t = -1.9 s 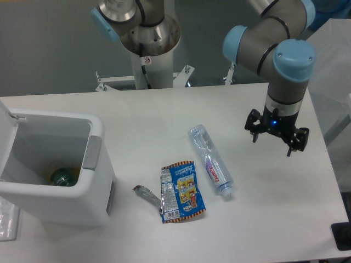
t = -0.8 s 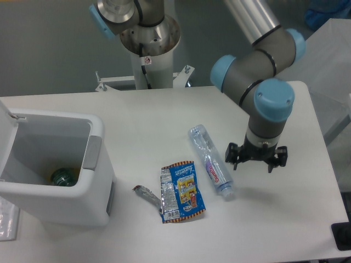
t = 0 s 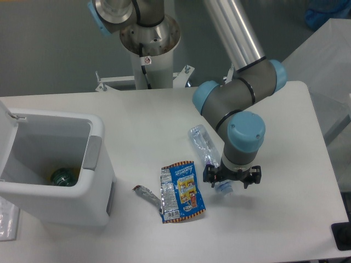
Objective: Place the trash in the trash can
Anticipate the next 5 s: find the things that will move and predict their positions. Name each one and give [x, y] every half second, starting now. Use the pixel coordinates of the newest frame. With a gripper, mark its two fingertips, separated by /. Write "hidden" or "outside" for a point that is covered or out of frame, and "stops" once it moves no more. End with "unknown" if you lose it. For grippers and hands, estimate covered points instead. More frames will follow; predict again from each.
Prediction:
clear plastic bottle: [211, 161] [211, 161] [211, 161] hidden hidden [227, 171] [222, 178] [218, 186] [155, 175] [83, 151] [45, 140]
gripper: [244, 187]/[214, 185] [241, 184]/[212, 186] [239, 187]/[212, 190] [231, 190]/[219, 191] [228, 191]/[227, 191] [246, 203]/[245, 203] [248, 202]/[248, 202] [214, 202]/[214, 202] [155, 190]/[155, 190] [63, 143]/[63, 143] outside

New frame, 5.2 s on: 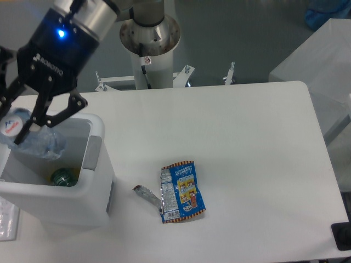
clear plastic bottle: [33, 137] [50, 157] [50, 168] [50, 179] stops
gripper: [5, 134]/[5, 134] [28, 166]/[20, 161] [67, 181]/[37, 159] [129, 183]/[90, 162] [203, 189]/[164, 174] [235, 212]/[201, 209] [211, 227]/[179, 224] [207, 213]/[177, 210] [208, 211]/[180, 208] [200, 211]/[186, 210] [193, 208]/[193, 208]

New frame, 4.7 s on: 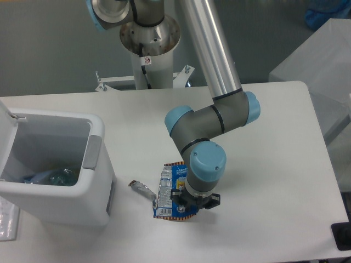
blue snack wrapper: [174, 192] [181, 197] [186, 203] [165, 190] [98, 165] [37, 153] [41, 143] [58, 170] stops
gripper: [192, 209]/[192, 209] [193, 207]/[193, 207] [202, 210]/[202, 210] [191, 184]/[191, 184] [141, 141]/[141, 141] [58, 139]/[58, 139] [58, 135]/[51, 129] [83, 145]/[49, 112] [135, 135]/[96, 108] [208, 139]/[171, 125] [247, 109]/[218, 97]

